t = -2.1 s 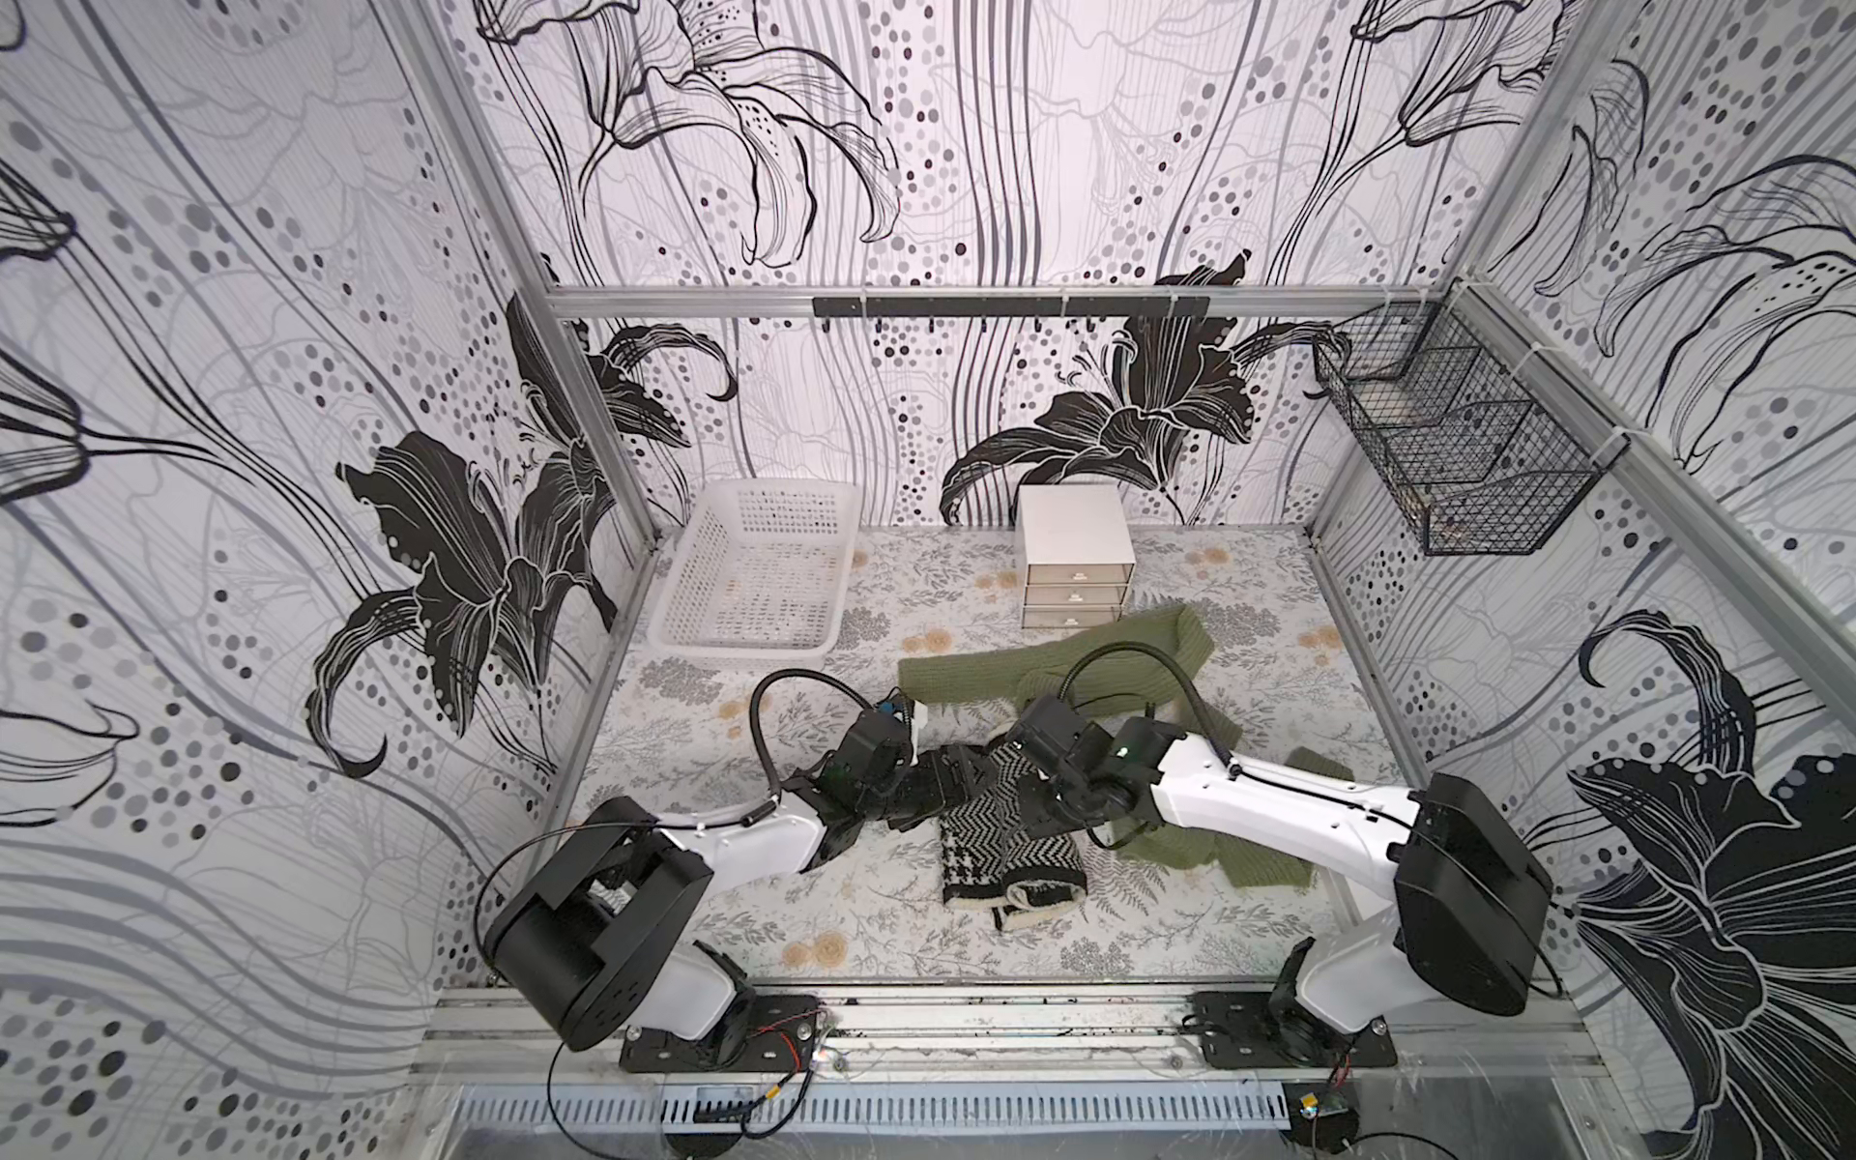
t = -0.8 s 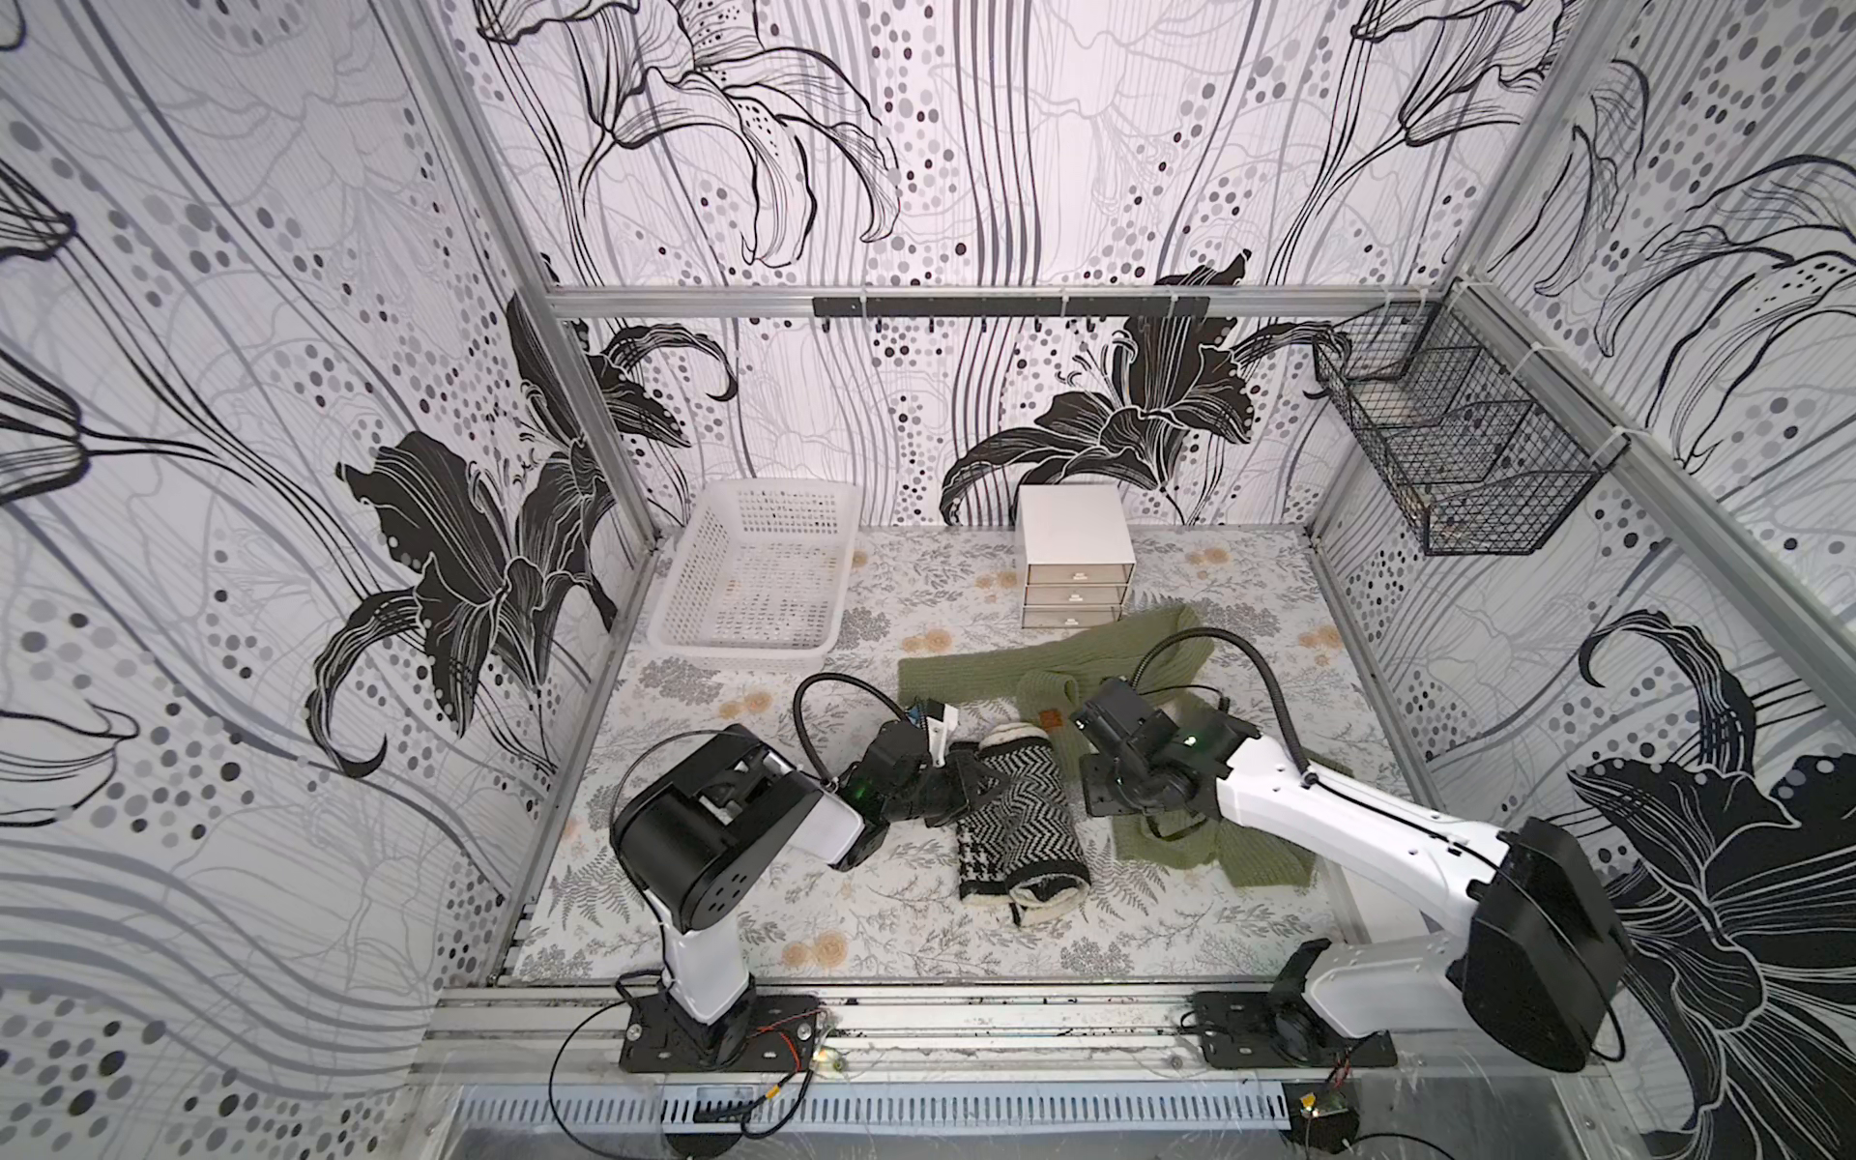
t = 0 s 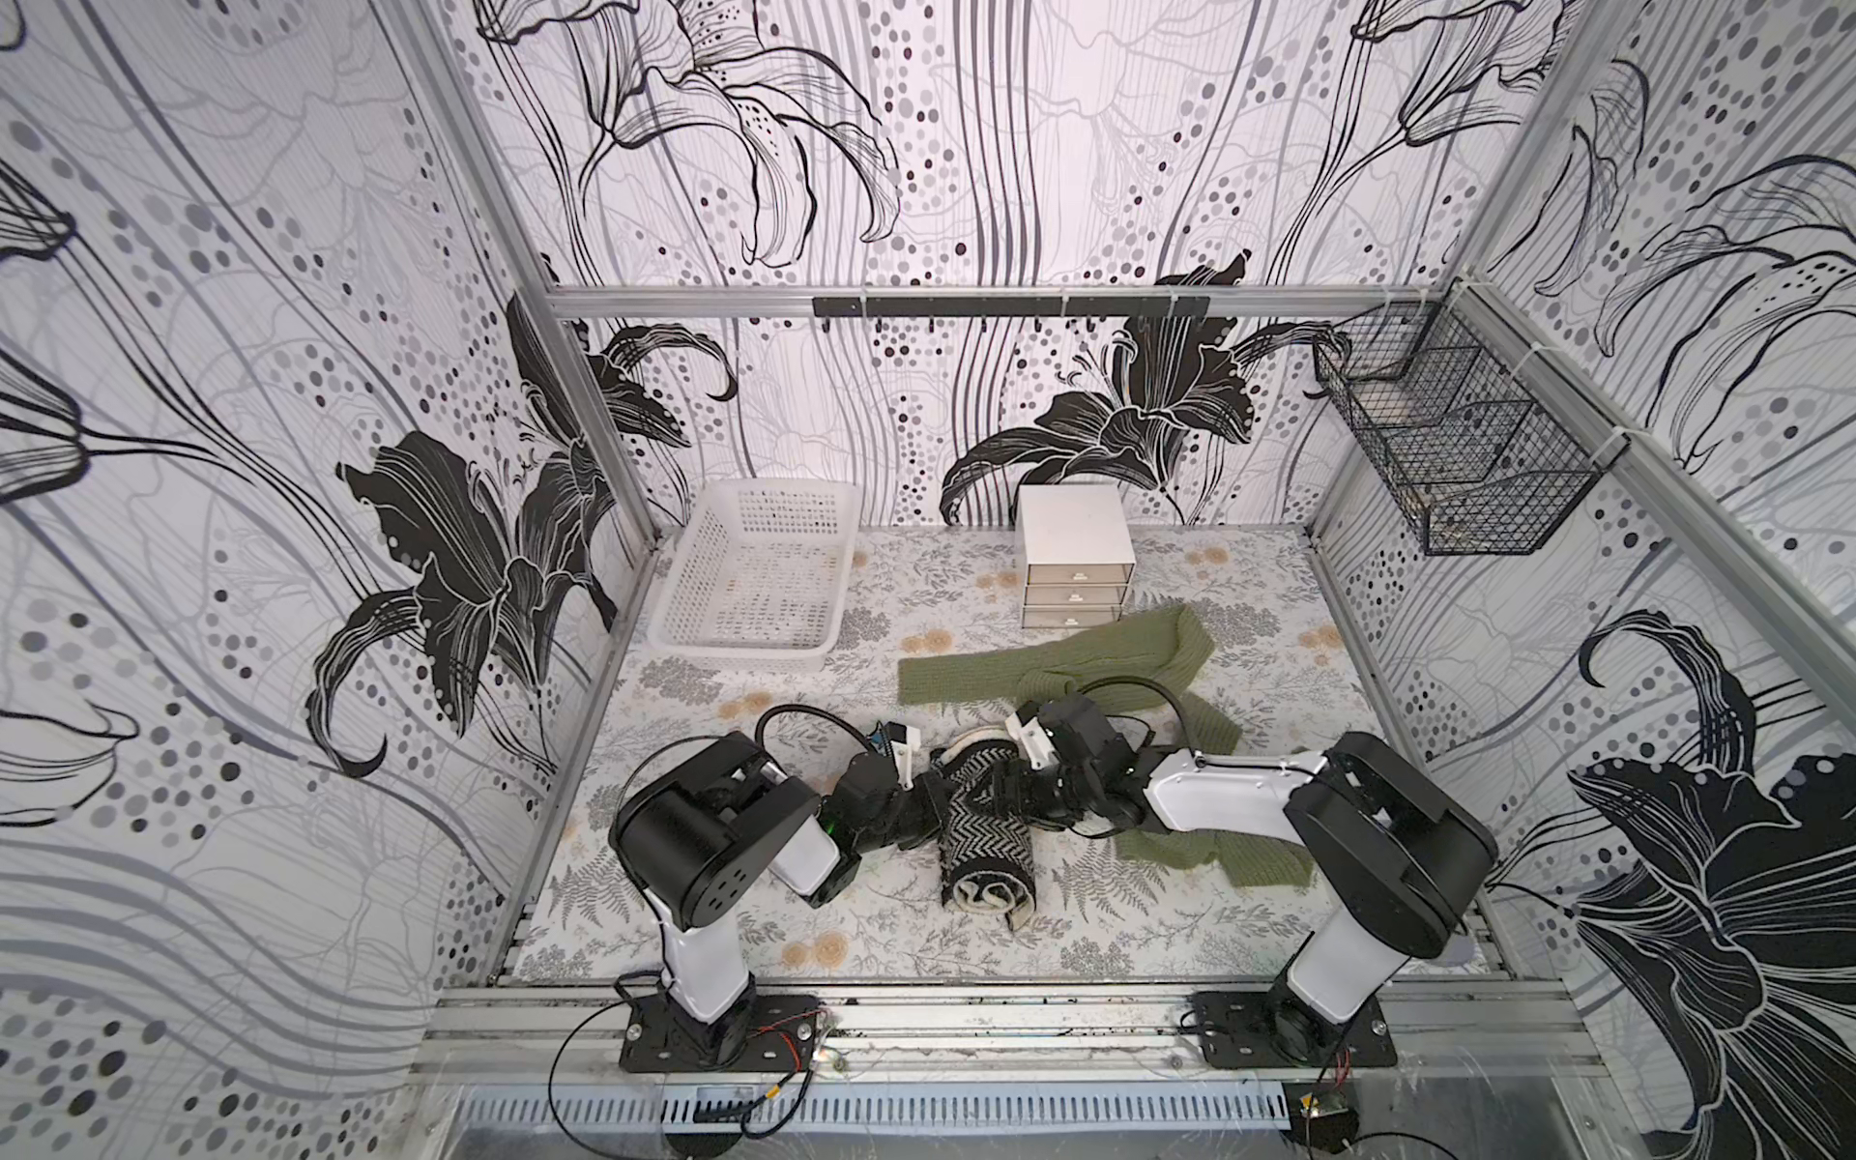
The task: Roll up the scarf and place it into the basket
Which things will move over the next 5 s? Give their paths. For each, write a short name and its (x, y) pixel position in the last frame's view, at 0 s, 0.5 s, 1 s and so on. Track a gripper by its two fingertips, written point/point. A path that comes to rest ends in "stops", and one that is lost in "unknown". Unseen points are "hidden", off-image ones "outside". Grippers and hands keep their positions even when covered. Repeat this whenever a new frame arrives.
black and white patterned scarf: (986, 824) (936, 767) (872, 683) (847, 610) (879, 608) (861, 577) (834, 599) (817, 656) (855, 705) (883, 703) (876, 661)
white plastic basket: (757, 568) (757, 568) (757, 568) (757, 568) (757, 568) (765, 603) (777, 661) (777, 669) (821, 684) stops
robot's left gripper: (973, 798)/(974, 797) (944, 789)/(959, 777) (799, 703)/(854, 665) (688, 716)/(740, 660) (705, 701)/(741, 642) (742, 720)/(778, 670) (737, 801)/(784, 751) (723, 825)/(772, 768) (721, 830)/(763, 768) (690, 788)/(729, 728) (664, 691)/(700, 635)
robot's right gripper: (966, 805)/(1002, 813) (960, 797)/(966, 798) (849, 658)/(857, 657) (857, 577)/(863, 578) (871, 585)/(878, 585) (854, 549)/(860, 550) (827, 579)/(831, 578) (775, 646)/(778, 645) (853, 686)/(859, 685) (841, 728)/(848, 726) (824, 655)/(829, 654)

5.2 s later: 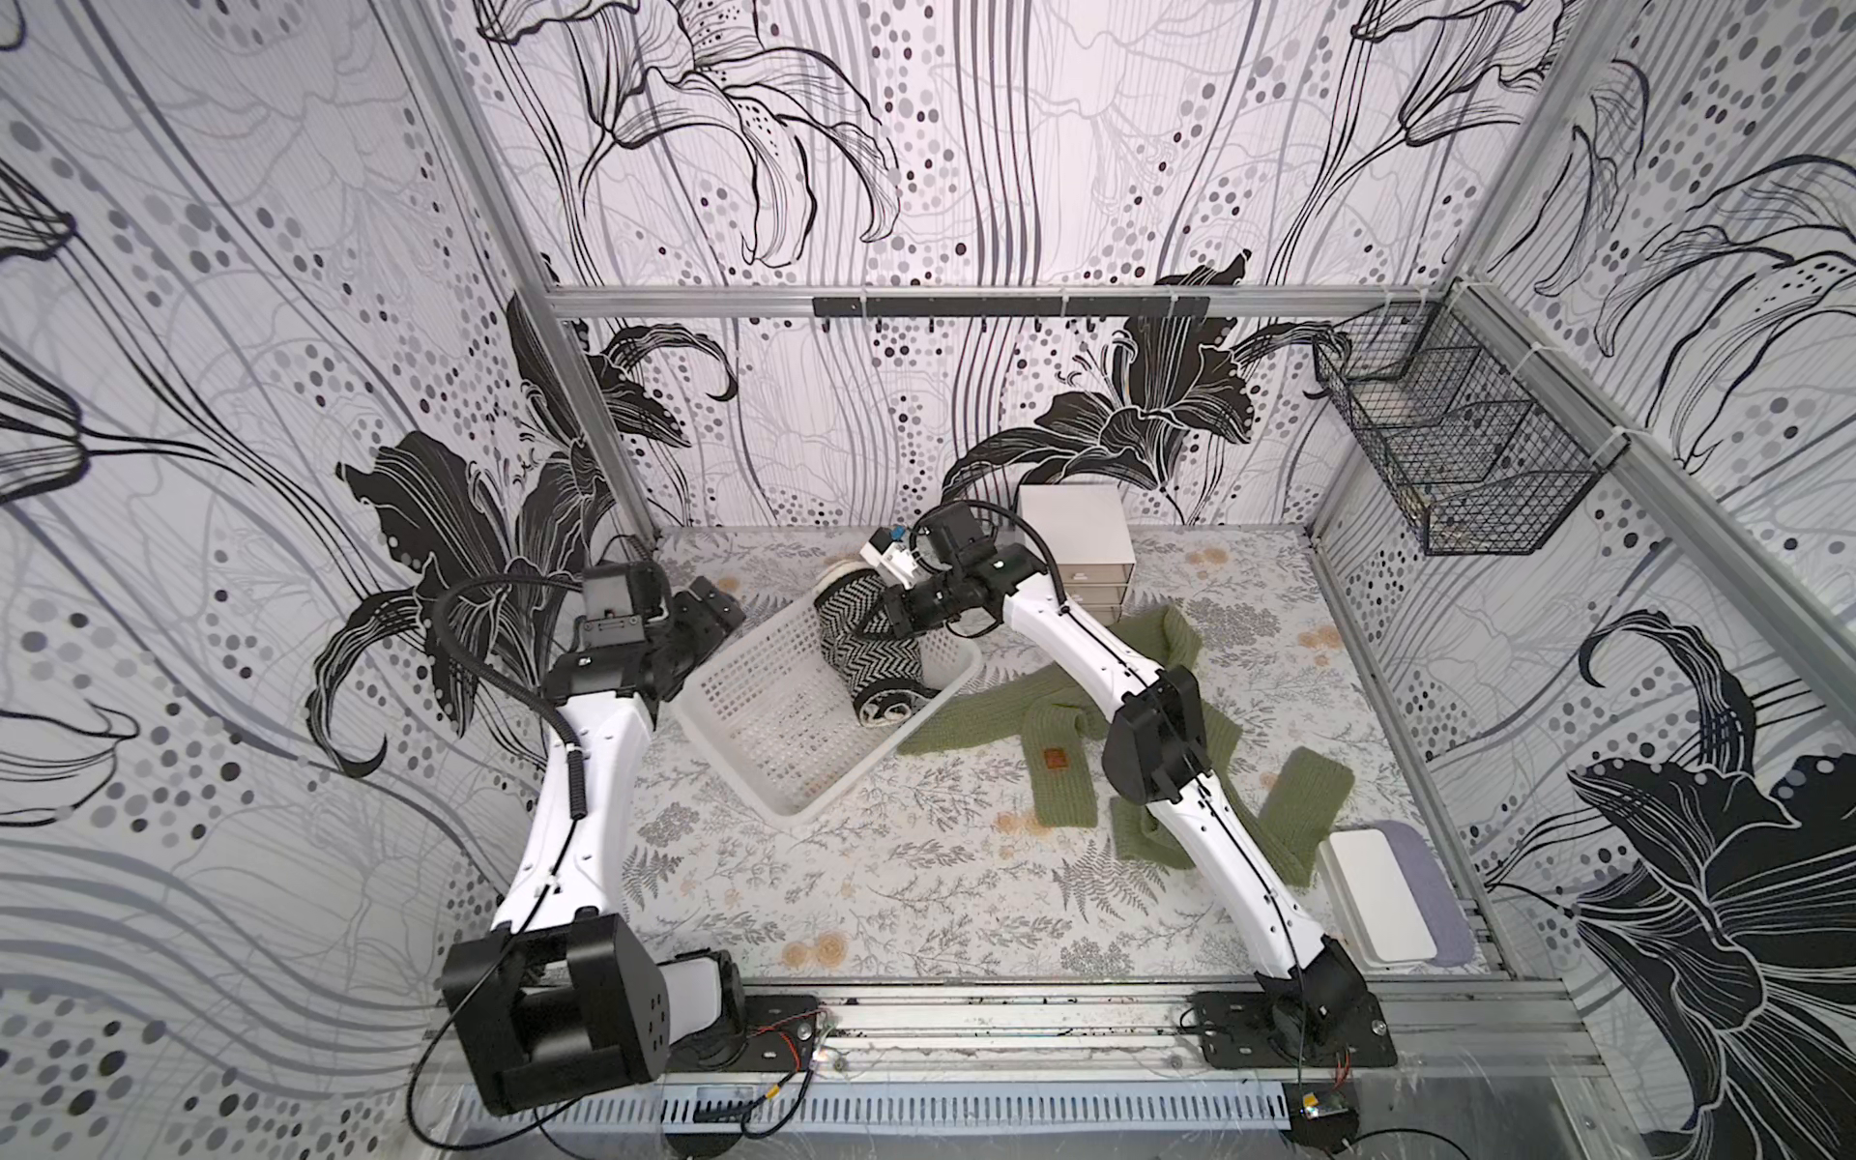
black and white patterned scarf: (873, 644) (889, 673) (904, 696) (917, 696) (929, 696) (936, 696) (945, 698) (974, 702) (986, 702) (969, 693) (937, 699)
white plastic basket: (824, 687) (845, 686) (864, 685) (876, 686) (888, 687) (893, 687) (904, 689) (940, 690) (957, 690) (916, 687) (871, 689)
green scarf with orange patch: (1064, 705) (1063, 713) (1062, 721) (1064, 733) (1066, 744) (1067, 748) (1069, 750) (1076, 757) (1079, 763) (1067, 763) (1051, 769)
robot's left gripper: (687, 653)/(734, 602) (804, 782)/(857, 731) (856, 863)/(918, 818) (763, 849)/(818, 789) (783, 749)/(842, 698) (843, 710)/(869, 693) (852, 704)/(869, 699) (850, 706)/(867, 703) (877, 687)/(893, 685) (909, 679)/(925, 677) (821, 667)/(870, 657)
robot's right gripper: (859, 630)/(864, 629) (897, 700)/(903, 697) (893, 686)/(900, 684) (901, 697)/(917, 686) (925, 687)/(979, 660) (1000, 653)/(1064, 638) (1027, 670)/(1092, 656) (1065, 671)/(1134, 664) (1120, 666)/(1192, 668) (1058, 676)/(1123, 673) (1001, 672)/(1063, 665)

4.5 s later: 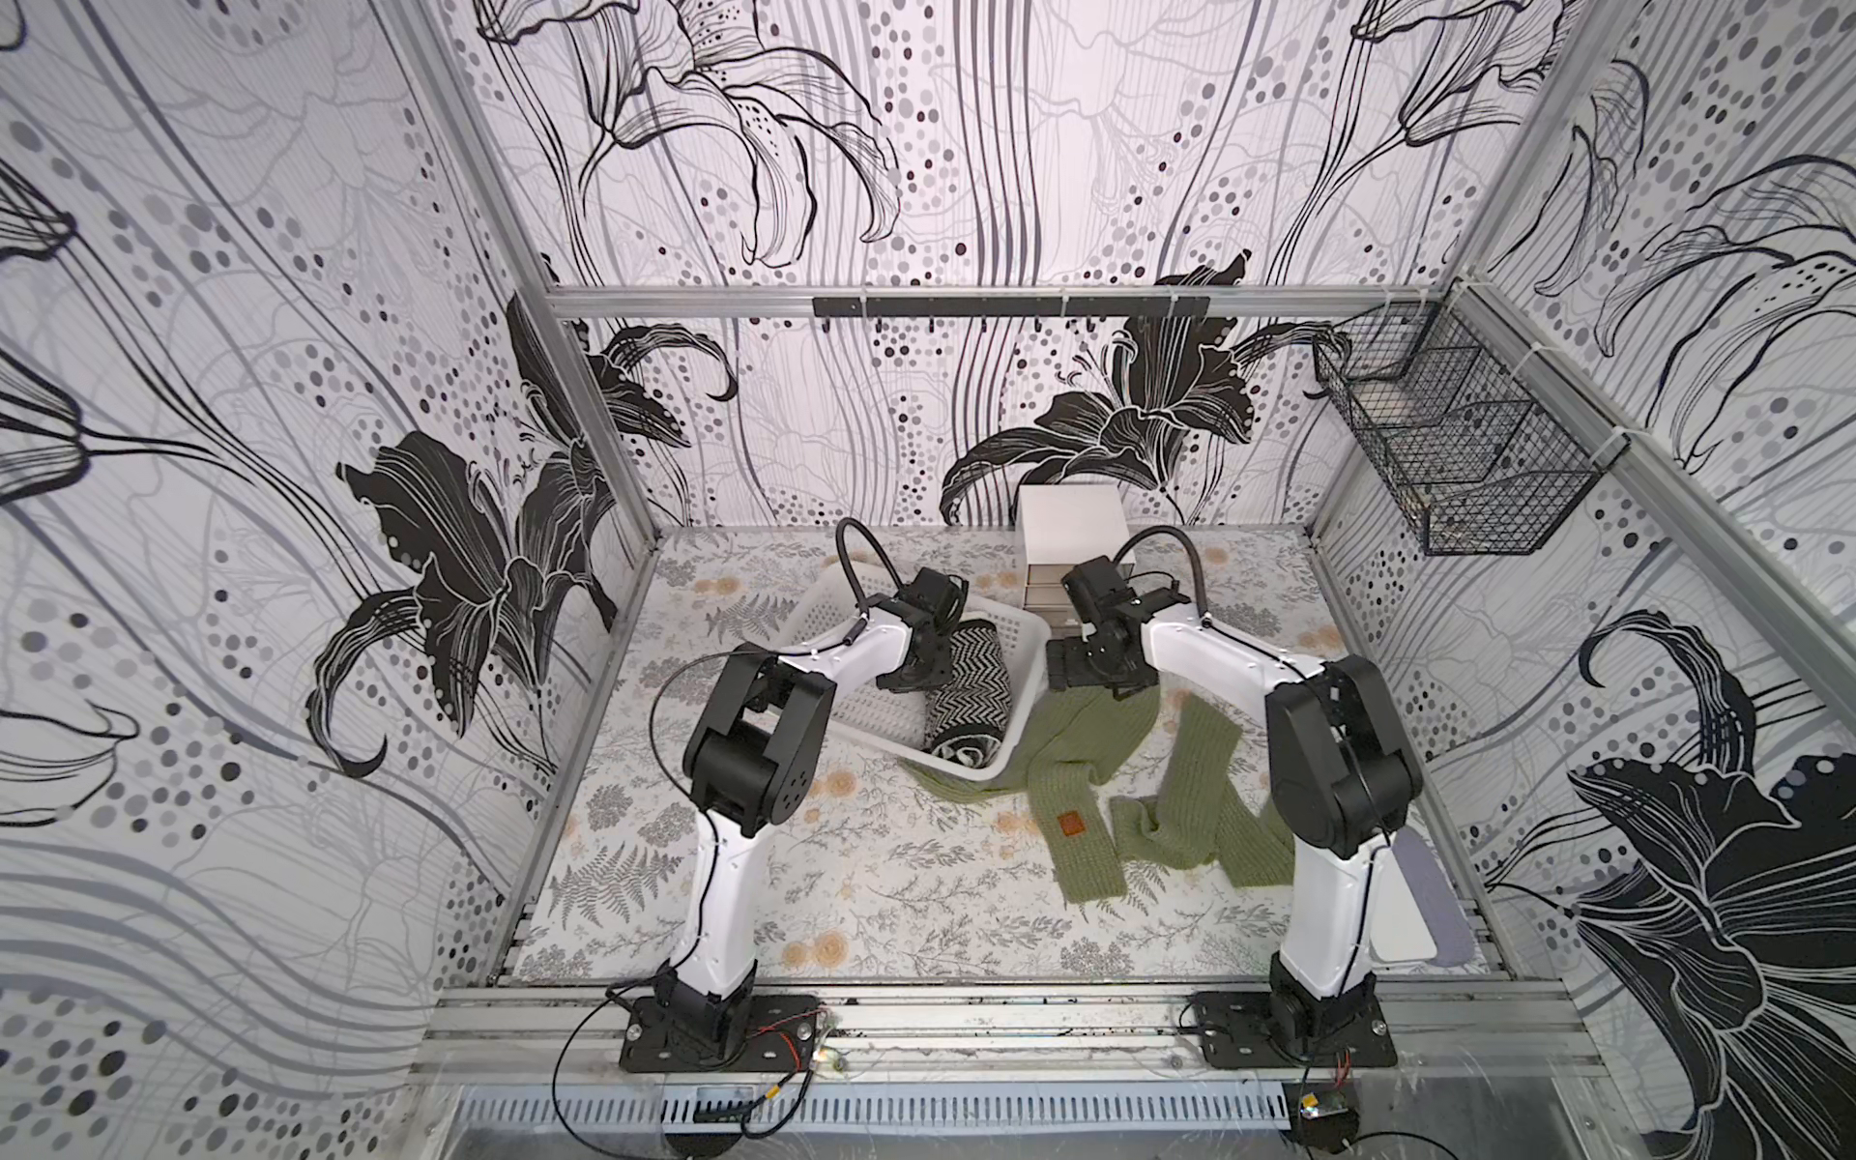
black and white patterned scarf: (969, 693) (937, 699) (926, 699) (926, 662) (922, 588) (922, 583) (924, 586) (927, 592) (930, 604) stops
white plastic basket: (916, 687) (871, 689) (850, 687) (850, 651) (857, 585) (853, 580) (853, 582) (855, 587) stops
green scarf with orange patch: (1067, 763) (1051, 769) (1045, 768) (1044, 759) (1038, 751) (1038, 751) (1042, 751) (1043, 751) (1030, 762) (1009, 780) (1007, 786)
robot's left gripper: (909, 679)/(925, 677) (821, 667)/(870, 657) (815, 764)/(894, 747) (810, 786)/(879, 763) (814, 685)/(879, 664) (831, 689)/(896, 670) (909, 703)/(959, 694) (942, 699)/(944, 698) (938, 726)/(939, 726) (857, 791)/(920, 784) (772, 824)/(843, 790)
robot's right gripper: (1058, 676)/(1123, 673) (1001, 672)/(1063, 665) (1070, 707)/(1136, 702) (1087, 718)/(1155, 711) (1067, 730)/(1132, 723) (1039, 828)/(1104, 806) (1051, 872)/(1120, 849) (1048, 878)/(1115, 853) (1031, 861)/(1096, 831) (1037, 868)/(1100, 834) (997, 878)/(1054, 834)

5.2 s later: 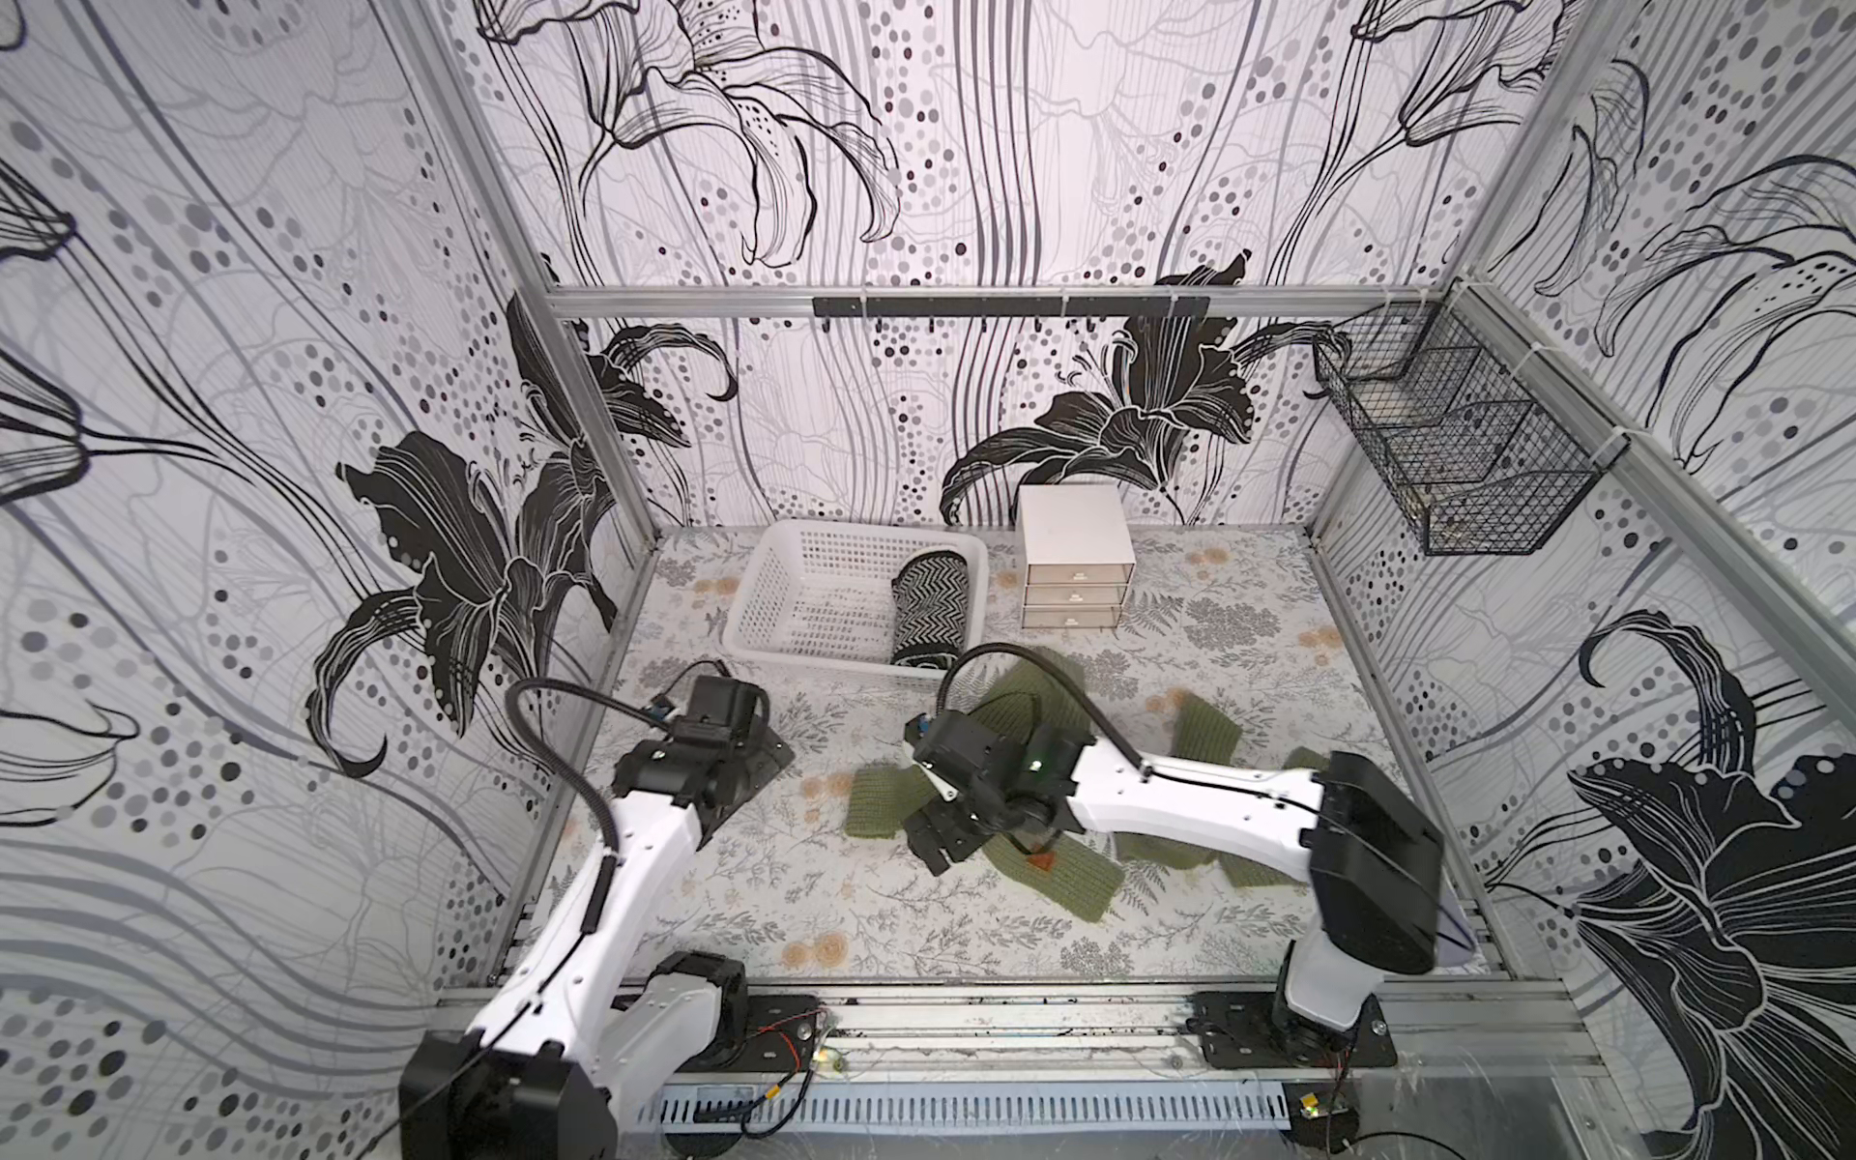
green scarf with orange patch: (1006, 789) (1005, 789) (989, 789) (984, 789) (985, 789) (982, 789) stops
robot's left gripper: (706, 810)/(769, 754) (671, 813)/(732, 752) (654, 790)/(712, 727) (771, 820)/(834, 772) (812, 854)/(844, 813) (810, 813)/(822, 797) (806, 813)/(822, 797) (811, 816)/(828, 799) (804, 780)/(806, 779) (770, 810)/(796, 784) (797, 802)/(799, 800)
robot's right gripper: (915, 847)/(972, 804) (884, 820)/(888, 818) (843, 806)/(844, 805) (955, 842)/(990, 817) (1009, 818)/(1048, 796) (1043, 836)/(1083, 815) (1070, 888)/(1109, 868) (1083, 909)/(1120, 890) stops

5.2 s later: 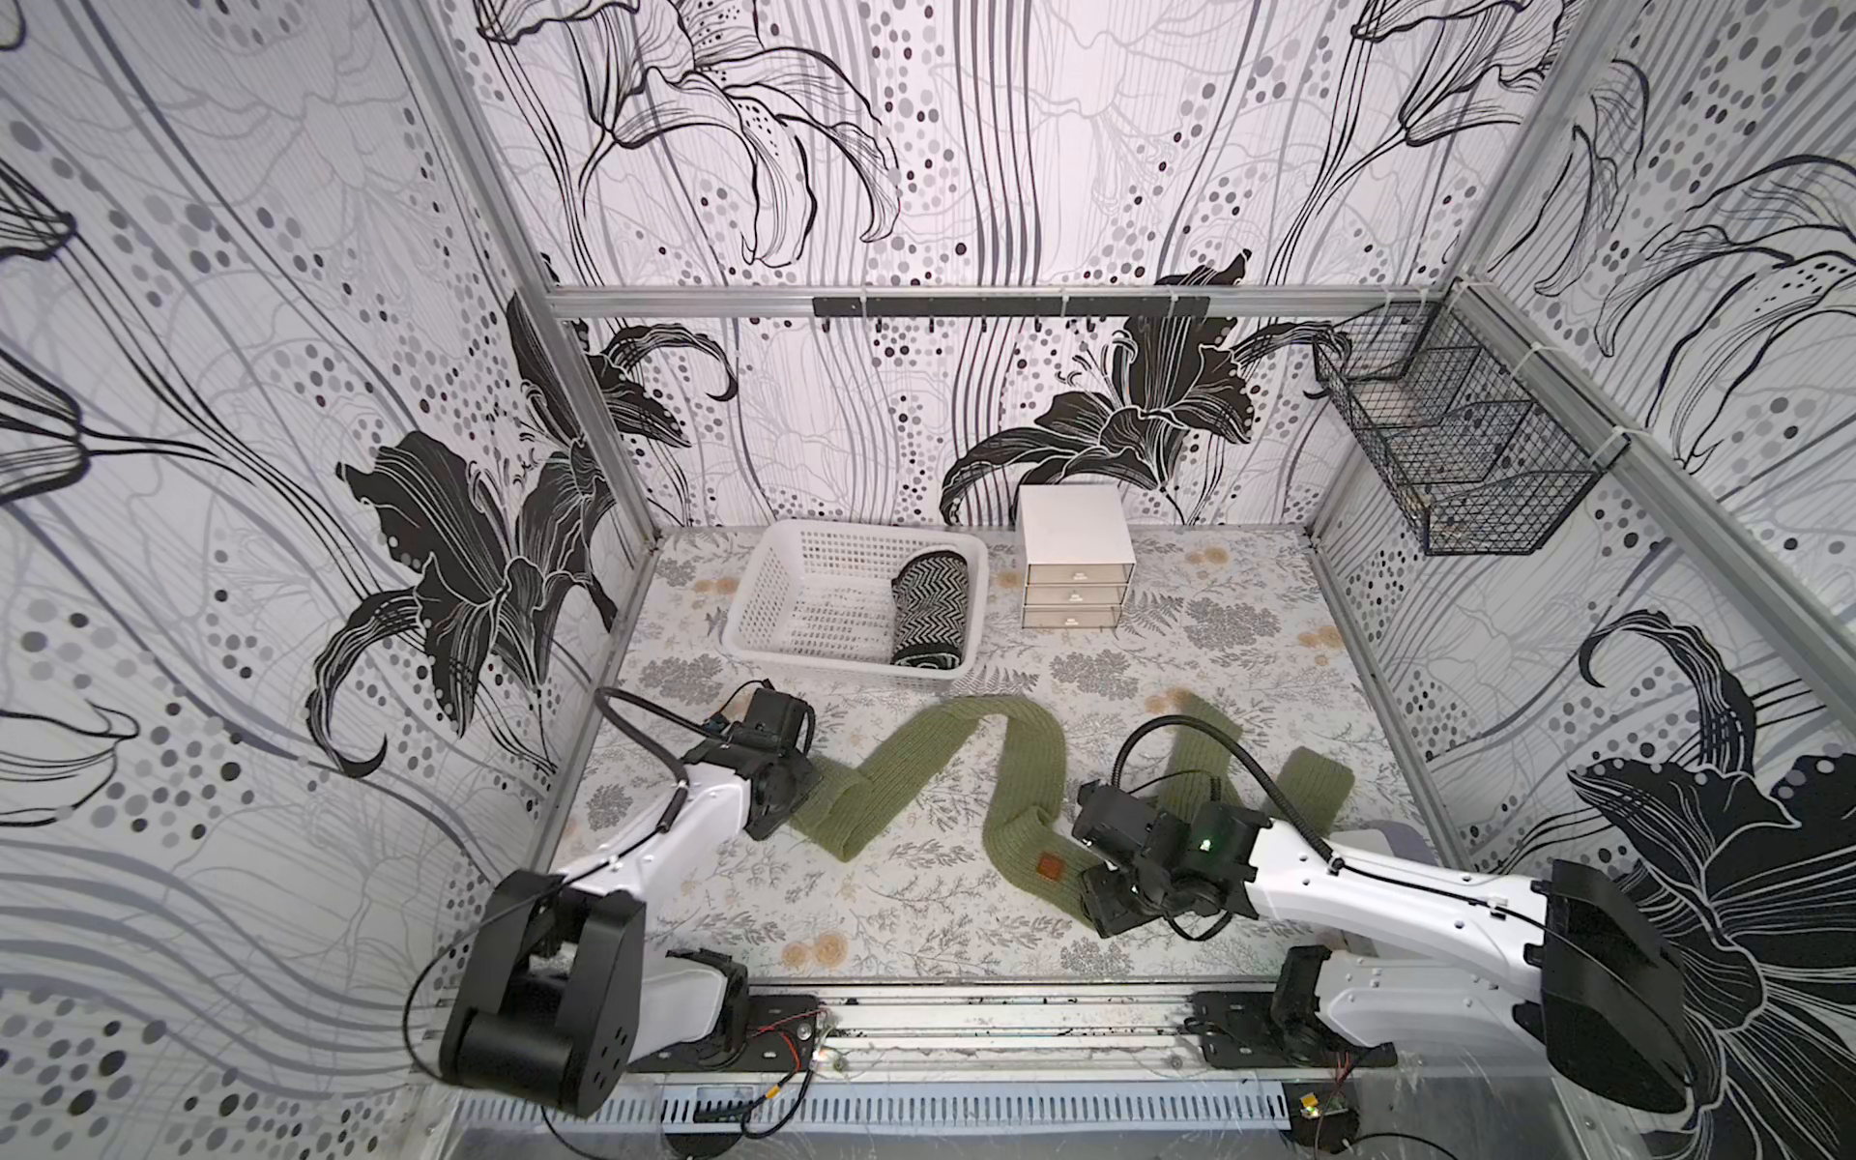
green scarf with orange patch: (969, 789) (931, 774) (911, 742) (934, 732) (960, 748) stops
robot's left gripper: (786, 795)/(787, 794) (696, 739)/(697, 738) (614, 714)/(615, 713) (661, 671)/(663, 670) (712, 699)/(714, 698) (667, 696)/(668, 695) (681, 686)/(682, 685) (693, 682)/(694, 681) (696, 681)/(697, 680) (761, 732)/(762, 732) (844, 734)/(845, 734)
robot's right gripper: (1085, 913)/(1124, 897) (1097, 917)/(1109, 913) (1078, 734)/(1080, 733) (1256, 642)/(1258, 642) (1322, 610)/(1324, 610) (1247, 711)/(1248, 711) (1218, 663)/(1249, 671) (1193, 646)/(1221, 655) (1202, 655)/(1203, 655) (1319, 642)/(1319, 643) (1410, 608)/(1411, 608)

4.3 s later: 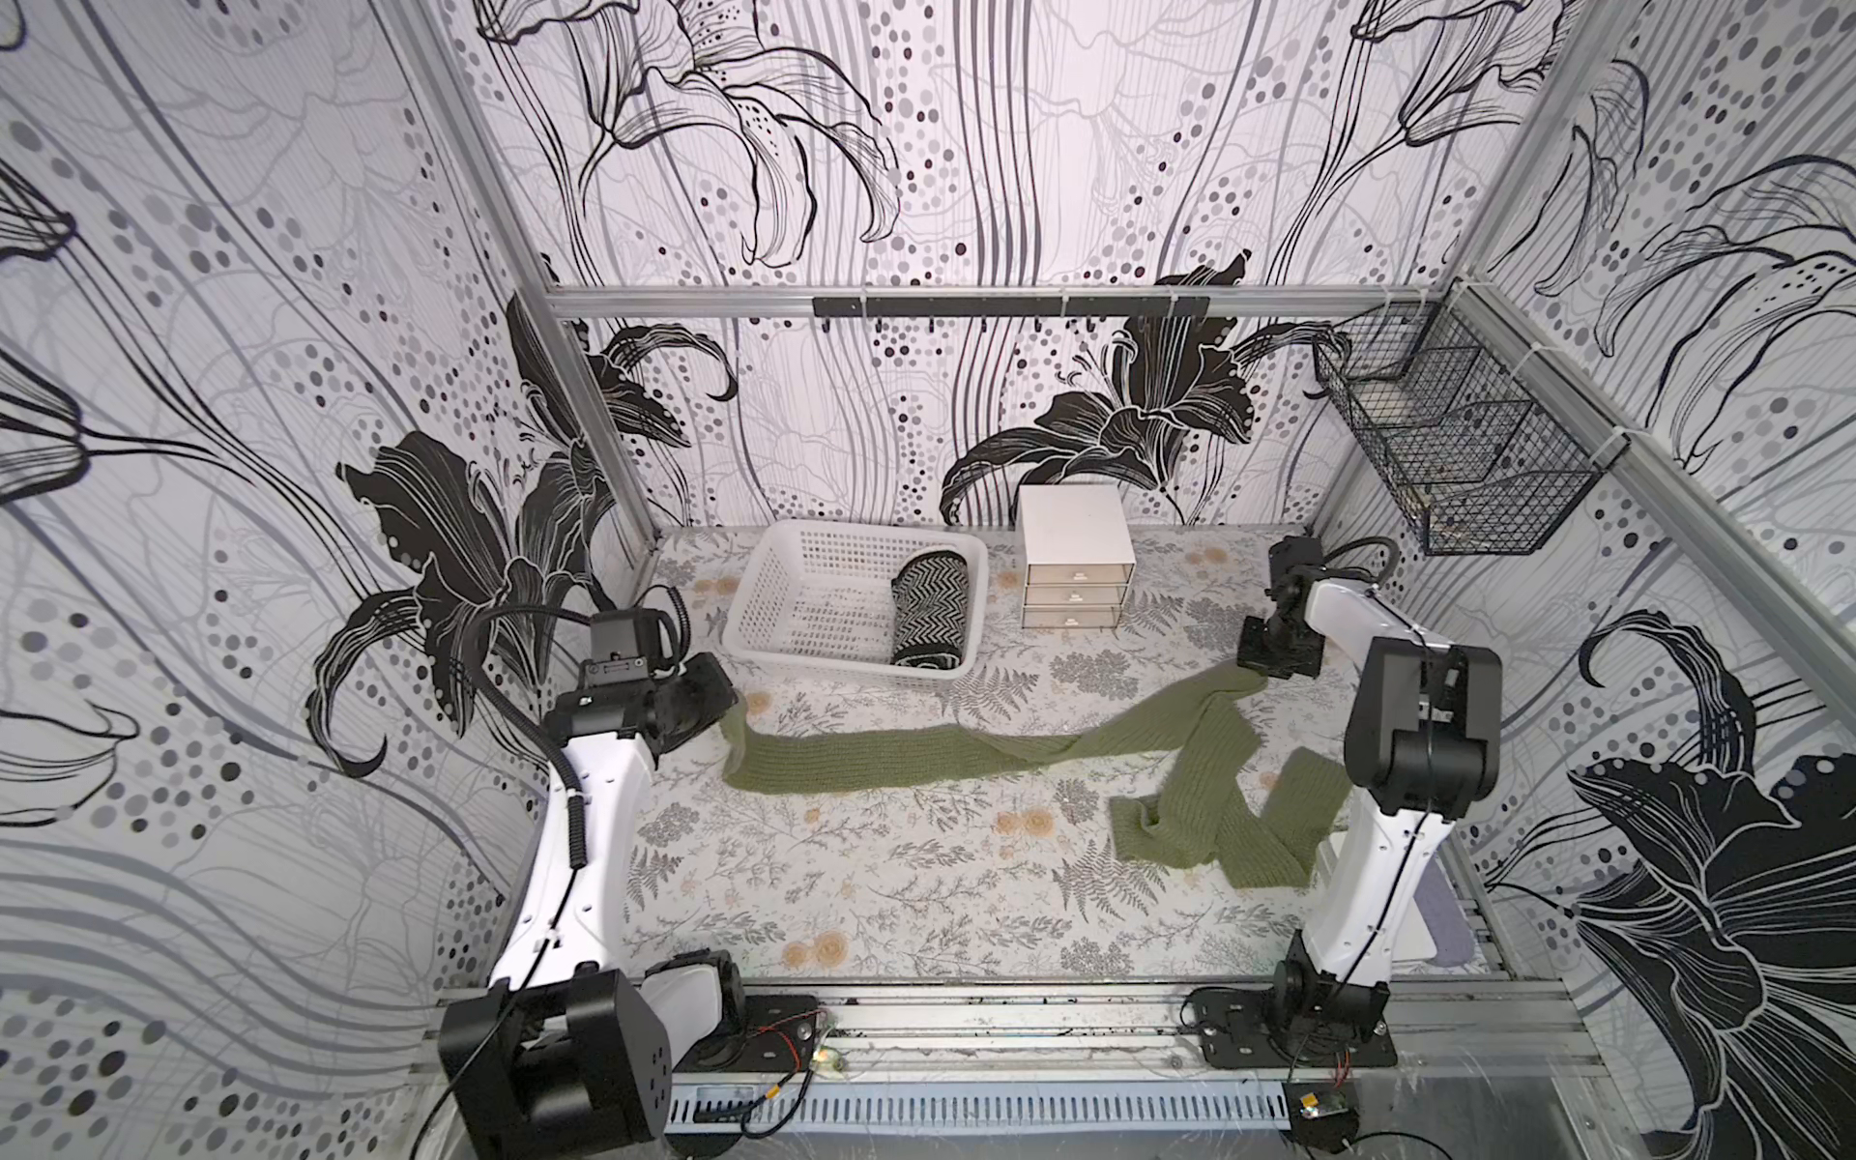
green scarf with orange patch: (971, 751) (957, 749) (942, 747) (928, 745) (946, 753) (958, 756) (940, 753) (875, 749) (823, 745) (847, 747) (904, 753)
robot's left gripper: (722, 695)/(723, 694) (813, 741)/(814, 740) (754, 751)/(767, 741) (626, 773)/(683, 709) (712, 801)/(769, 745) (803, 803)/(839, 775) (826, 782)/(828, 781) (751, 721)/(752, 720) (691, 706)/(692, 705) (693, 698)/(694, 697) (776, 725)/(777, 724)
robot's right gripper: (1265, 670)/(1266, 670) (1388, 609)/(1389, 609) (1294, 594)/(1295, 594) (910, 694)/(916, 691) (897, 719)/(939, 701) (1021, 701)/(1066, 689) (1052, 705)/(1098, 696) (1052, 710)/(1097, 701) (1003, 758)/(1044, 750) (994, 744)/(995, 744) (1092, 753)/(1109, 750)

